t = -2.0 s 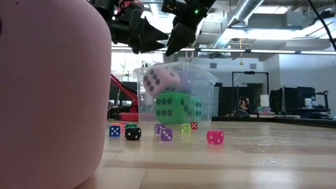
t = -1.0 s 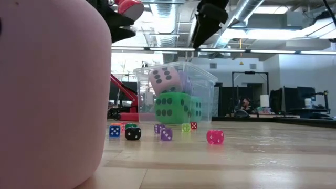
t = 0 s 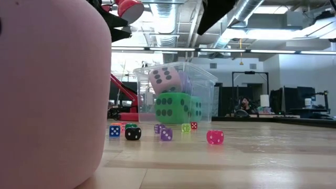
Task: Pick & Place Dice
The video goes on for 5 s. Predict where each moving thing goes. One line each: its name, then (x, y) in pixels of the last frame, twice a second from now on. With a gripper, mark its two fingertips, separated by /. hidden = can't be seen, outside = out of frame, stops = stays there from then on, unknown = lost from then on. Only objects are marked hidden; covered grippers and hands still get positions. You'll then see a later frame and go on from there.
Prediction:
right gripper: (200, 35)/(197, 33) (212, 41)/(208, 38) (215, 47)/(211, 44) (212, 50)/(210, 47) (222, 34)/(220, 31) (232, 35)/(231, 33) (237, 44)/(236, 42) (242, 46)/(242, 42) (254, 28)/(256, 24) (259, 21)/(262, 16) (264, 17)/(267, 11)

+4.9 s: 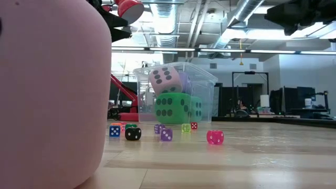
left gripper: (128, 23)/(131, 35) (128, 22)/(131, 34) (129, 17)/(131, 30) (129, 13)/(131, 27) (130, 9)/(130, 23) (131, 8)/(132, 26) (134, 3)/(137, 24) (150, 0)/(151, 11) (165, 0)/(163, 1) outside outside

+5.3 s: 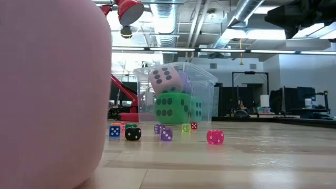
large pink foam die: (53, 92) (80, 75) (78, 92) (72, 103) (82, 103) (91, 104) (104, 105) (110, 105) stops
small black die: (133, 134) (133, 134) (133, 134) (133, 134) (135, 134) (136, 134) (143, 134) (147, 133) stops
small blue die: (114, 131) hidden hidden (122, 131) (129, 130) (135, 130) (145, 129) (148, 129) stops
left gripper: outside outside (151, 53)/(134, 55) outside outside (65, 78)/(55, 114) (75, 60)/(63, 81) (76, 30)/(60, 34) outside (135, 0)/(133, 7) (143, 16)/(140, 17)
right gripper: (265, 19)/(267, 13) (264, 19)/(267, 13) (264, 21)/(268, 14) (265, 23)/(268, 16) (265, 23)/(268, 16) (265, 23)/(268, 17) (265, 24)/(268, 17) (265, 25)/(268, 18) (265, 28)/(269, 22) (265, 25)/(268, 19) (264, 22)/(268, 16)

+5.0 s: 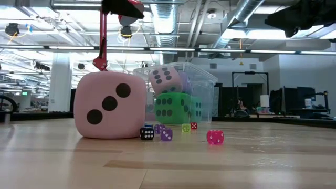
large pink foam die: (110, 105) (110, 105) (110, 105) (110, 105) (110, 105) (110, 105) (110, 105) (109, 102) (104, 102) (97, 102) (93, 103)
left gripper: (143, 16)/(140, 17) (184, 0)/(176, 27) (187, 5)/(177, 31) (194, 3)/(183, 18) (201, 0)/(189, 5) (170, 31)/(159, 49) (145, 55)/(137, 73) (134, 76)/(127, 85) (127, 80)/(120, 87) (119, 80)/(113, 87) (117, 73)/(111, 83)

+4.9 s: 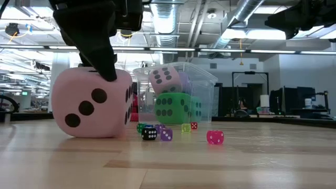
large pink foam die: (92, 102) (98, 104) (99, 104) (96, 104) (94, 104) (93, 104) (95, 105) (96, 105) (96, 105) (96, 105) (99, 104)
left gripper: (113, 80)/(108, 87) (134, 42)/(124, 66) (133, 38)/(125, 63) (119, 55)/(116, 70) (104, 72)/(107, 77) (103, 74)/(101, 83) (107, 69)/(107, 79) (110, 68)/(110, 78) (107, 81)/(108, 87) (104, 94)/(105, 96) (105, 102)/(105, 101)

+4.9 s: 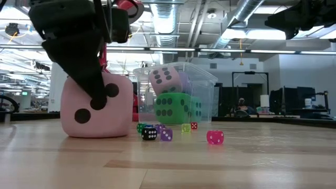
large pink foam die: (97, 105) (106, 103) (109, 103) (126, 74) (160, 28) (184, 24) (192, 44) (193, 61) (192, 68) stops
left gripper: (102, 105)/(103, 103) (116, 93)/(109, 95) (121, 90)/(111, 93) (141, 58)/(124, 69) (172, 15)/(152, 29) (193, 12)/(172, 27) (201, 31)/(181, 45) (201, 43)/(181, 54) (196, 33)/(178, 45) (194, 21)/(177, 37) (190, 12)/(176, 33)

